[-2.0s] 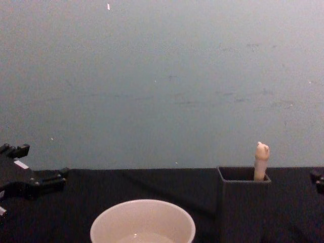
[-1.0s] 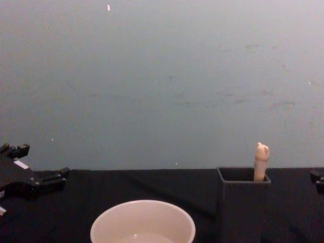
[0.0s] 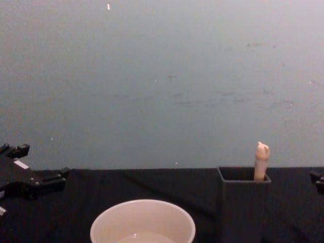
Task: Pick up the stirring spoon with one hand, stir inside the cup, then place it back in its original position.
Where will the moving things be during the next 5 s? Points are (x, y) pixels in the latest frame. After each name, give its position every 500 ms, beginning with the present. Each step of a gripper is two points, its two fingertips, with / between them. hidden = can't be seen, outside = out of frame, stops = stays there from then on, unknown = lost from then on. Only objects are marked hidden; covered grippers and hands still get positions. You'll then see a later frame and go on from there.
spoon with beige bear handle: (257, 194) (257, 194) (257, 194) (257, 194) (257, 194) (257, 194) (257, 194) (259, 194) (260, 193) (259, 187) (255, 157)
robot's right gripper: (317, 176)/outside (317, 176)/outside (311, 170)/outside (293, 168)/outside (258, 166)/(291, 152) (240, 162)/(273, 149) (237, 162)/(270, 149) (241, 160)/(266, 150) (251, 157)/(260, 153) (250, 153)/(258, 150) (248, 118)/(255, 115)

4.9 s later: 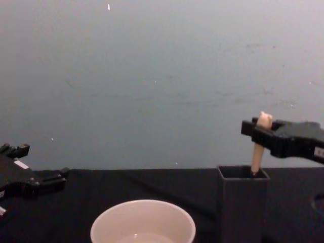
spoon with beige bear handle: (255, 167) (251, 123) (230, 96) (181, 129) (166, 178) (157, 187) (151, 197) (153, 207) (150, 214) (154, 196) (170, 199)
robot's right gripper: (247, 128)/(255, 126) (251, 78)/(259, 76) (227, 53)/(234, 51) (174, 85)/(181, 83) (154, 134)/(162, 130) (142, 152)/(149, 147) (141, 154)/(149, 149) (158, 158)/(165, 153) (135, 171)/(143, 165) (141, 156)/(148, 151) (157, 158)/(164, 154)

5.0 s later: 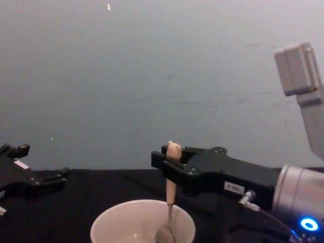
spoon with beige bear handle: (170, 199) (161, 210) (147, 201) (160, 197) (170, 203) (157, 212) (147, 204) (154, 196) (168, 199) (160, 211) (151, 209)
robot's right gripper: (157, 158)/(164, 154) (146, 172)/(154, 166) (132, 157)/(140, 152) (146, 153)/(153, 149) (163, 161)/(171, 156) (143, 179)/(151, 173) (129, 160)/(137, 155) (143, 155)/(151, 151) (157, 159)/(165, 155) (151, 171)/(159, 166) (125, 168)/(133, 163)

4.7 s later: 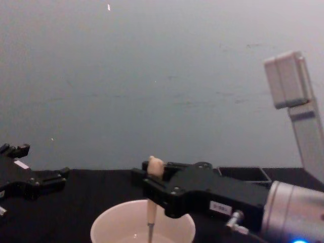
spoon with beige bear handle: (150, 217) (151, 203) (161, 182) (185, 149) (208, 116) (228, 101) (241, 112) (254, 123) (250, 148) (244, 171) (242, 178)
robot's right gripper: (138, 175)/(146, 170) (128, 162)/(136, 157) (142, 154)/(150, 150) (157, 121)/(164, 118) (185, 69)/(191, 66) (238, 45)/(244, 43) (258, 56)/(263, 53) (252, 81)/(257, 78) (242, 107)/(248, 104) (234, 133)/(240, 131) (232, 141)/(237, 139)

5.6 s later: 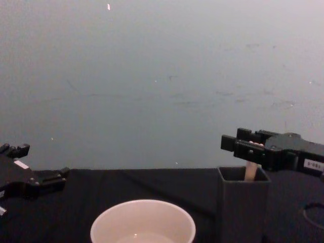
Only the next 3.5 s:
robot's right gripper: (226, 142)/(240, 135) (221, 144)/(246, 132) (234, 84)/(262, 77) (268, 109)/(304, 104) (262, 161)/(297, 153) (263, 158)/(298, 151) stops

